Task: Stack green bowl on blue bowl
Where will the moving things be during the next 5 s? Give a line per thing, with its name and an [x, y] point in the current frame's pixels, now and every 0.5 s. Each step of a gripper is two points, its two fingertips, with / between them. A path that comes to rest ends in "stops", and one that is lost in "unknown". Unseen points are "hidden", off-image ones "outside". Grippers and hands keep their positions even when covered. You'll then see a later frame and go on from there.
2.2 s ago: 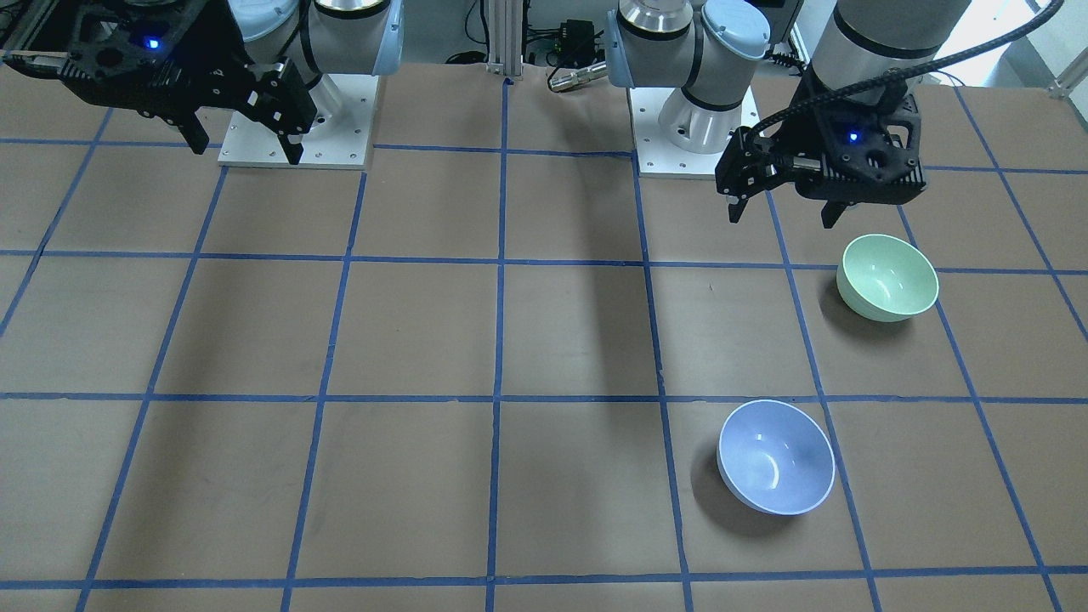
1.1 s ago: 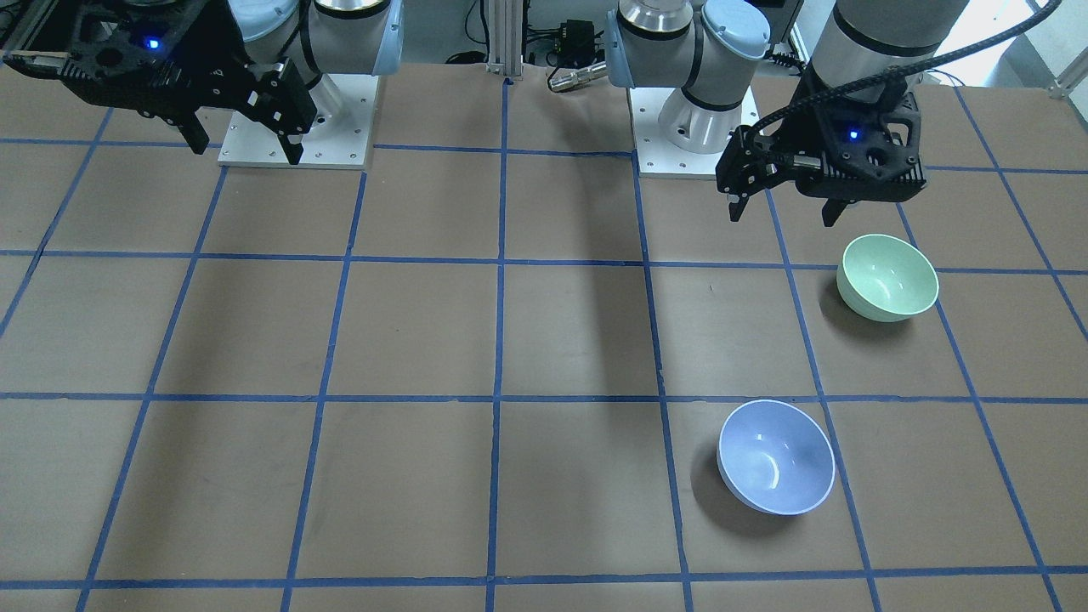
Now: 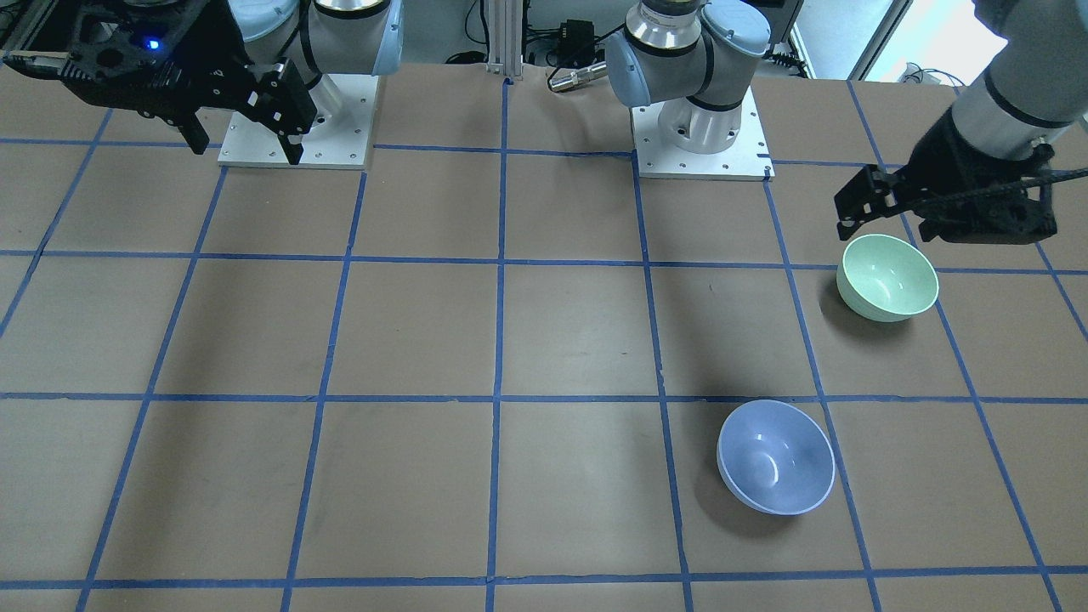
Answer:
robot's left gripper: [915, 237]/[840, 235] [979, 240]/[915, 237] [990, 258]/[933, 251] [977, 276]/[927, 266] [969, 285]/[922, 275] [950, 290]/[904, 280] [932, 292]/[888, 281] [926, 292]/[882, 282] [915, 293]/[882, 286] [899, 291]/[891, 289] [915, 293]/[909, 292]

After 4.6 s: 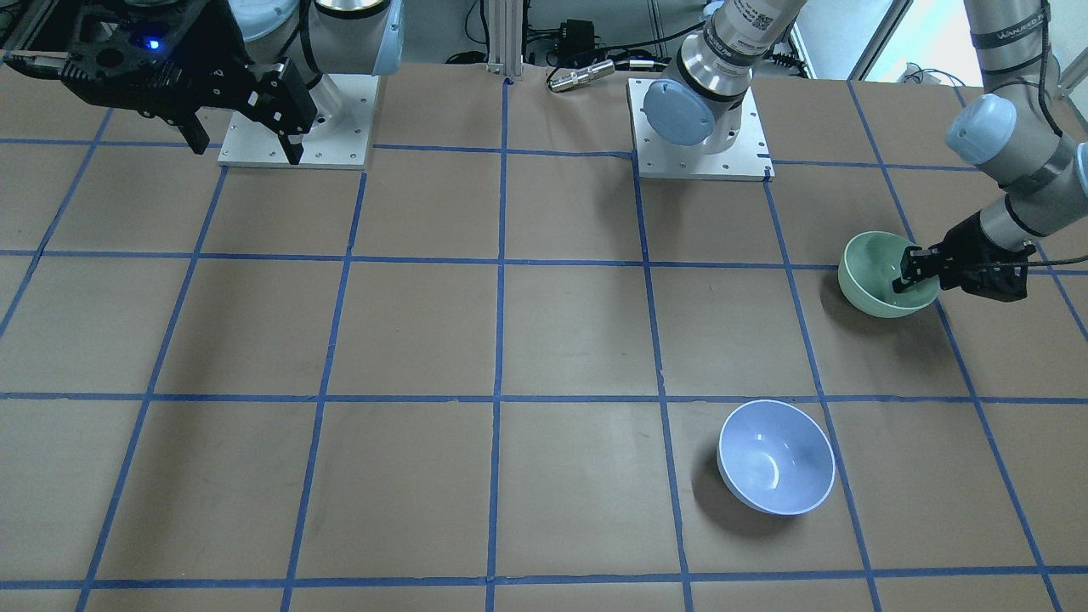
green bowl: [889, 274] [907, 280] [926, 286] [931, 311] [907, 354] [852, 393] [824, 441] [813, 448] [805, 447] [797, 446] [782, 453]
robot's left gripper: [901, 291]/[893, 290] [919, 293]/[913, 292] [944, 294]/[938, 292] [947, 326]/[942, 324] [933, 365]/[927, 365] [875, 402]/[869, 401] [846, 445]/[840, 445] [839, 462]/[832, 462] [827, 454]/[820, 454] [821, 449]/[814, 449] [846, 442]/[808, 442]

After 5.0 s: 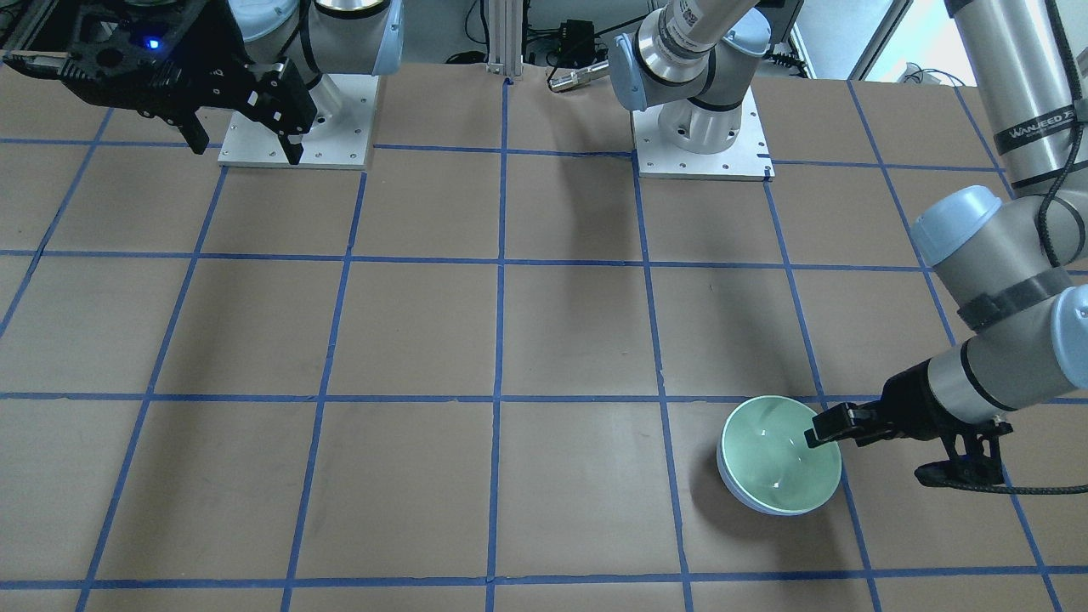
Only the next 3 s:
robot's left gripper: [849, 440]/[809, 441] [879, 407]/[818, 407] [848, 355]/[772, 349] [812, 302]/[731, 294] [797, 275]/[715, 265] [795, 263]/[712, 253] [796, 261]/[712, 251]

